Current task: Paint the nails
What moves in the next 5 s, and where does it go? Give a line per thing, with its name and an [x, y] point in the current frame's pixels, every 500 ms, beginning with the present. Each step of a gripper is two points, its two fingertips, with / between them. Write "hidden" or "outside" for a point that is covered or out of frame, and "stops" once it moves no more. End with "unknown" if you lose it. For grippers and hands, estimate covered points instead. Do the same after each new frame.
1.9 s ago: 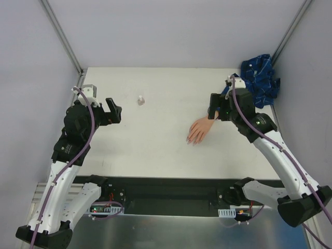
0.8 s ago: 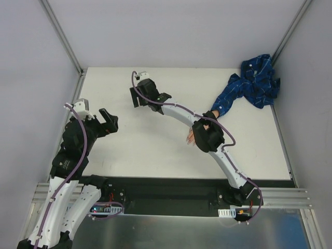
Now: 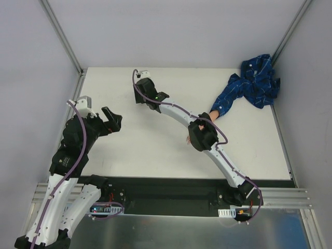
pale pink nail polish bottle: hidden [141, 102] [141, 102] [141, 102] hidden hidden [172, 119] [165, 131] [161, 131] [156, 129] [154, 128]
white nail polish brush cap: hidden hidden hidden hidden hidden hidden [176, 115] [169, 126] hidden hidden hidden
robot's left gripper: [102, 119]/[120, 115] [102, 117]/[120, 114] [102, 116]/[120, 113] [102, 116]/[120, 114] [103, 117]/[120, 114] [118, 120]/[134, 122] [148, 121]/[155, 134] [155, 125]/[159, 136] [155, 125]/[159, 135] [155, 125]/[159, 133] [156, 128]/[158, 130]
robot's right gripper: [137, 96]/[145, 95] [138, 95]/[144, 94] [139, 95]/[143, 94] [140, 95]/[141, 95] [144, 99]/[146, 98] [161, 98]/[163, 98] [174, 108]/[176, 108] [167, 121]/[169, 121] [160, 121]/[162, 121] [156, 121]/[158, 121] [156, 121]/[158, 121]

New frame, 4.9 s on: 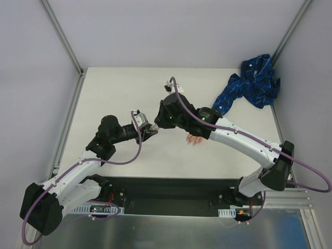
pale pink nail polish bottle: [154, 128] [157, 130] [159, 133] [159, 140] [159, 144] [156, 134] [151, 128] [151, 131] [158, 142] [156, 138] [152, 130]
robot's left gripper: [156, 127]/[158, 130] [161, 130]/[162, 132] [161, 133]/[162, 136] [162, 138]/[162, 141] [161, 152]/[161, 155] [159, 134]/[159, 136] [154, 126]/[155, 128] [154, 127]/[155, 130] [161, 145]/[161, 148] [159, 137]/[159, 140] [155, 128]/[156, 131]
robot's right gripper: [156, 121]/[158, 121] [156, 123]/[169, 118] [155, 127]/[162, 123] [158, 131]/[160, 130] [158, 148]/[158, 145] [161, 132]/[171, 129] [150, 120]/[158, 120] [151, 119]/[153, 119] [155, 140]/[155, 138] [157, 134]/[164, 126] [151, 119]/[163, 118]

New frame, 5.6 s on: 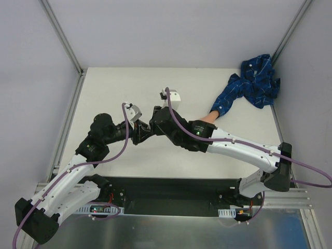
pale pink nail polish bottle: [147, 128] [156, 137] [157, 140] [156, 141] [156, 139] [157, 140] hidden hidden [152, 132] stops
robot's left gripper: [154, 128]/[155, 131] [158, 137]/[159, 140] [159, 140]/[159, 143] [159, 139]/[160, 142] [159, 138]/[159, 140] [159, 140]/[160, 143] [159, 140]/[159, 143] [157, 133]/[158, 136] [156, 133]/[157, 136] [160, 143]/[160, 146] [159, 138]/[160, 141]
robot's right gripper: [150, 121]/[155, 121] [153, 131]/[154, 130] [153, 135]/[155, 132] [153, 128]/[163, 124] [153, 126]/[156, 125] [150, 133]/[151, 131] [149, 133]/[155, 127] [157, 127]/[167, 126] [154, 125]/[155, 125] [154, 138]/[155, 136] [156, 135]/[167, 126]

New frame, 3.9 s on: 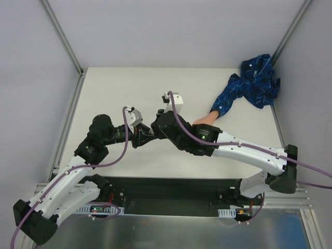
pale pink nail polish bottle: [151, 132] [152, 132] [153, 133] [153, 134] [155, 135] [157, 140] [156, 141] [152, 133] [152, 134] [156, 143] [155, 139]
robot's left gripper: [156, 132]/[157, 135] [160, 143]/[160, 146] [160, 139]/[160, 142] [158, 135]/[159, 137] [158, 134]/[158, 137] [159, 144]/[160, 146] [159, 142]/[159, 145] [156, 132]/[157, 135] [156, 135]/[157, 137] [159, 147]/[159, 150] [158, 138]/[158, 141]
robot's right gripper: [153, 124]/[155, 124] [154, 138]/[155, 136] [155, 137]/[164, 127] [154, 126]/[167, 123] [157, 127]/[158, 127] [157, 139]/[157, 137] [156, 138]/[163, 130] [151, 125]/[161, 123] [154, 128]/[155, 127] [155, 142]/[156, 140] [158, 132]/[170, 123]

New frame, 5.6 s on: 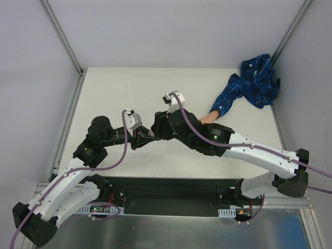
pale pink nail polish bottle: [151, 134] [154, 142] [156, 144] [154, 138] [147, 129] [150, 134] [154, 147] [152, 142] [148, 136] [151, 144] [153, 146]
robot's left gripper: [155, 134]/[156, 136] [155, 134]/[156, 137] [158, 151]/[158, 153] [157, 139]/[157, 141] [151, 128]/[153, 131] [154, 134]/[155, 137] [156, 149]/[156, 152] [155, 142]/[155, 145] [152, 134]/[153, 138] [155, 142]/[155, 145] [155, 146]/[155, 150]
robot's right gripper: [152, 127]/[162, 124] [155, 127]/[156, 127] [156, 145]/[156, 143] [156, 132]/[165, 126] [148, 122]/[157, 121] [152, 127]/[153, 127] [154, 143]/[154, 142] [151, 137]/[162, 126] [148, 130]/[156, 128] [152, 138]/[152, 136] [151, 143]/[151, 142]

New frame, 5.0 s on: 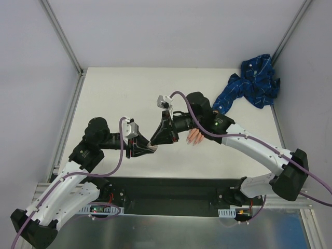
pale pink nail polish bottle: [153, 146] [150, 140] [151, 138] [152, 137] [152, 136] [152, 136] [151, 133] [148, 129] [149, 122] [149, 119] [148, 118]
robot's left gripper: [155, 146]/[155, 149] [153, 138]/[154, 141] [153, 137]/[154, 140] [154, 136]/[154, 139] [153, 136]/[154, 138] [153, 136]/[154, 138] [153, 134]/[154, 136] [148, 128]/[150, 131] [149, 125]/[151, 127] [150, 118]/[152, 120] [147, 118]/[149, 121]
robot's right gripper: [150, 143]/[150, 141] [149, 134]/[150, 133] [152, 133]/[153, 131] [153, 132]/[155, 130] [154, 131]/[156, 130] [154, 131]/[156, 130] [167, 126]/[168, 125] [191, 133]/[193, 133] [186, 138]/[188, 137] [185, 134]/[186, 133] [186, 135]/[188, 134]

